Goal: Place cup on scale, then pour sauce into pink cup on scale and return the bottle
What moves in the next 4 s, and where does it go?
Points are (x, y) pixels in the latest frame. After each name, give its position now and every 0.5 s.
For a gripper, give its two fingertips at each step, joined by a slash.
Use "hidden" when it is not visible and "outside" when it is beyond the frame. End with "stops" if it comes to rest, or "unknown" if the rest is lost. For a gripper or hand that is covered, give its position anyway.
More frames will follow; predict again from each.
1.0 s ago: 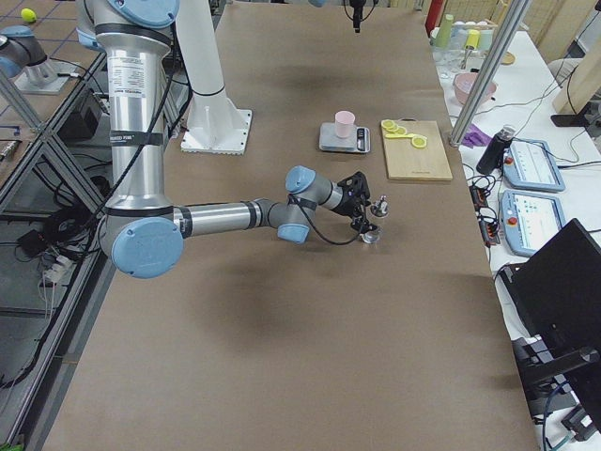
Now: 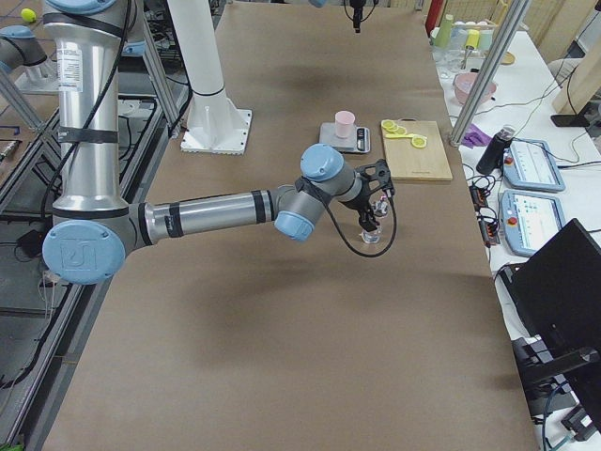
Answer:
robot's left gripper: (359, 22)/(357, 34) (359, 21)/(356, 33) (356, 13)/(353, 25) outside outside stops
robot's right gripper: (369, 196)/(376, 224) (372, 227)/(380, 256) (377, 230)/(382, 257) (356, 252)/(358, 279) (347, 254)/(346, 282) (345, 249)/(342, 278) (341, 258)/(339, 288) (337, 268)/(336, 299) (337, 267)/(337, 298)

